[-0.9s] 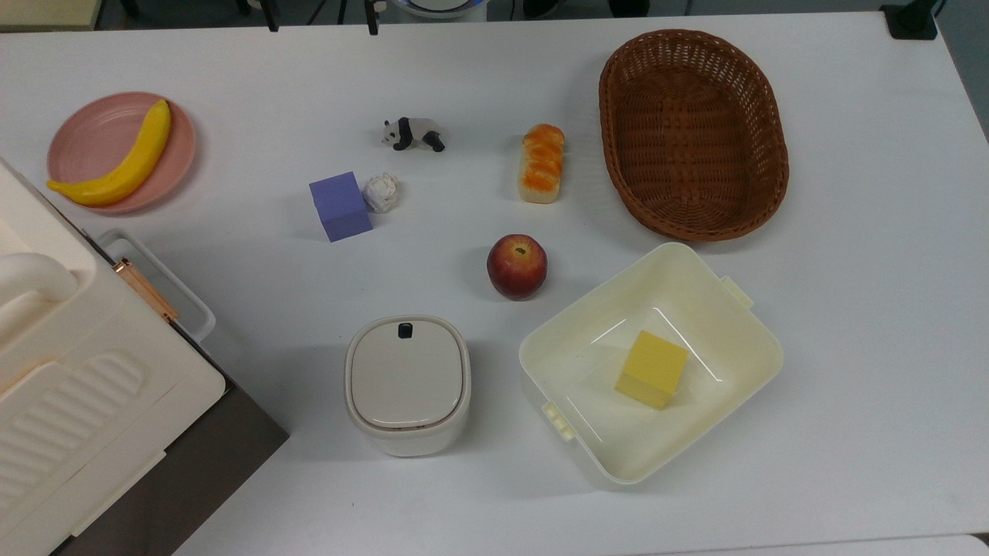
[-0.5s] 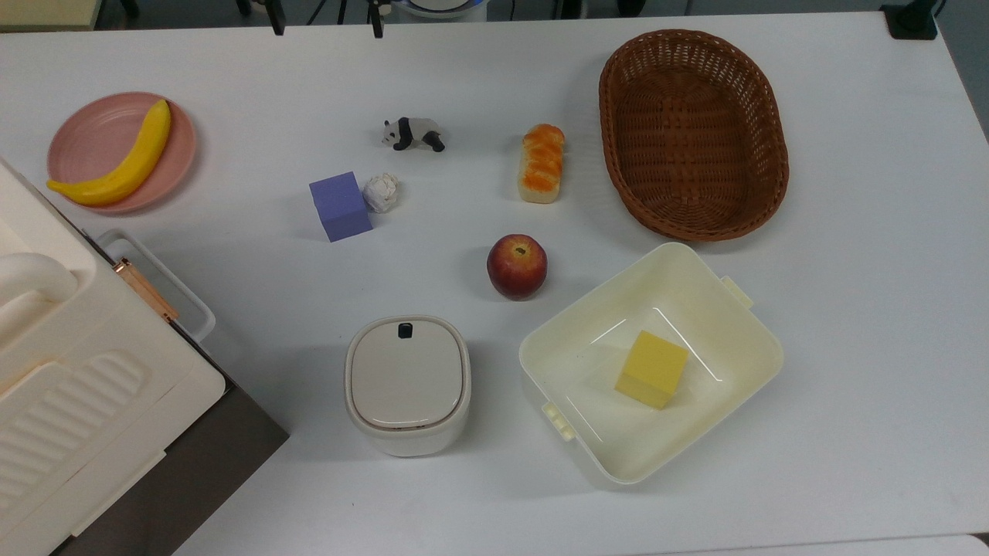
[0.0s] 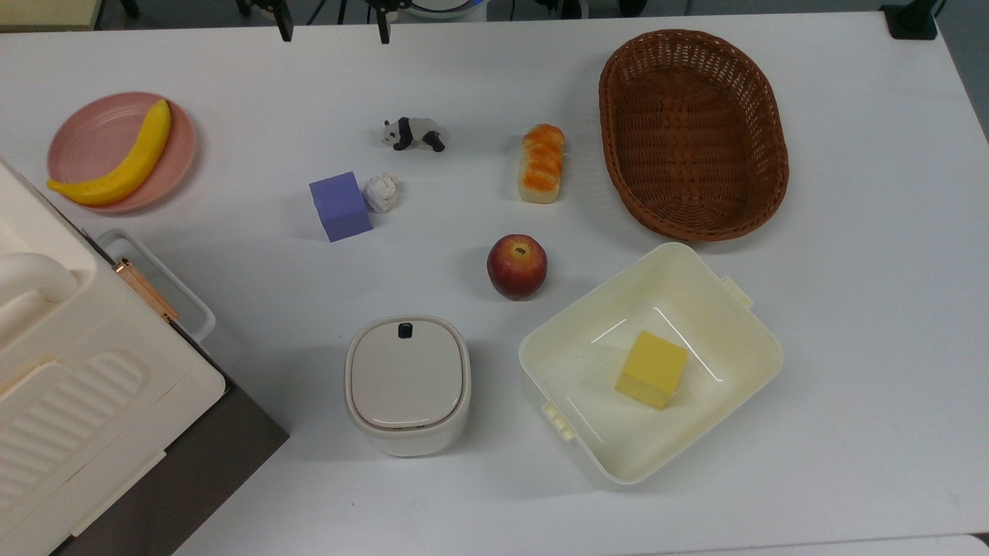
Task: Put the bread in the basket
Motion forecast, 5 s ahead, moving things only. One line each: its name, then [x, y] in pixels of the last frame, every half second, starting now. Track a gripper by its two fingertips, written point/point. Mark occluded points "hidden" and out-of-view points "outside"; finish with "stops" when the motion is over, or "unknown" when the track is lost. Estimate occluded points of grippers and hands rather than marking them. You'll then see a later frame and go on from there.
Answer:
golden bread roll: [541, 162] [541, 162] [541, 162] [541, 162] [541, 162] [541, 162] [541, 162] [541, 162] [540, 164] [543, 161] [577, 142]
gripper: [295, 42]/[382, 41] [347, 54]/[429, 47] [407, 66]/[485, 66] [459, 84]/[530, 85] [463, 102]/[532, 103] [504, 140]/[569, 139] [507, 157]/[569, 159] [512, 172]/[573, 175] [526, 180]/[557, 182] [537, 186]/[547, 187] [574, 150]/[585, 150]

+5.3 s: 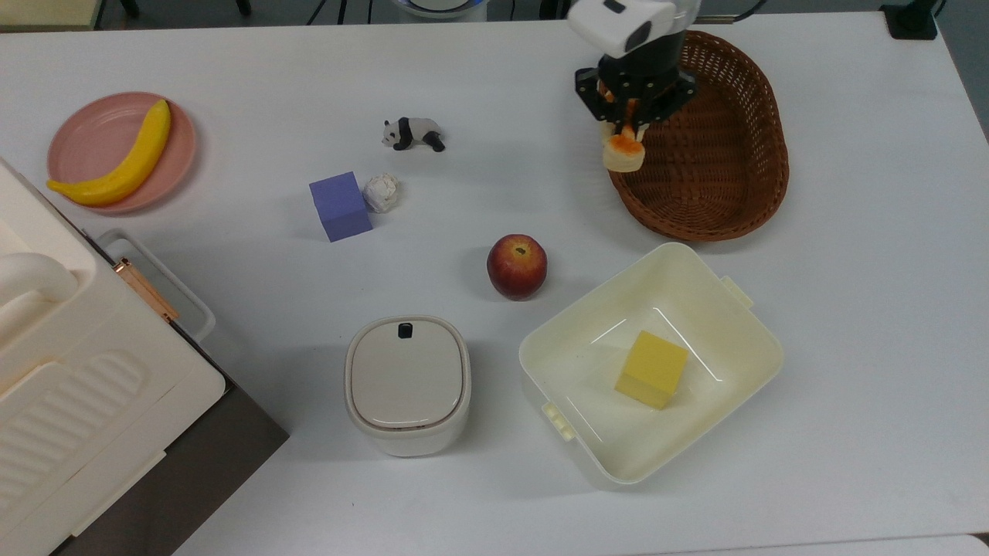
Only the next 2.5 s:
golden bread roll: [621, 128] [670, 94] [671, 129] [702, 136] [709, 138] [711, 139]
gripper: [620, 139]/[631, 139] [669, 106]/[682, 105] [658, 94]/[704, 88] [634, 91]/[699, 86] [481, 72]/[562, 86] [343, 32]/[428, 39]

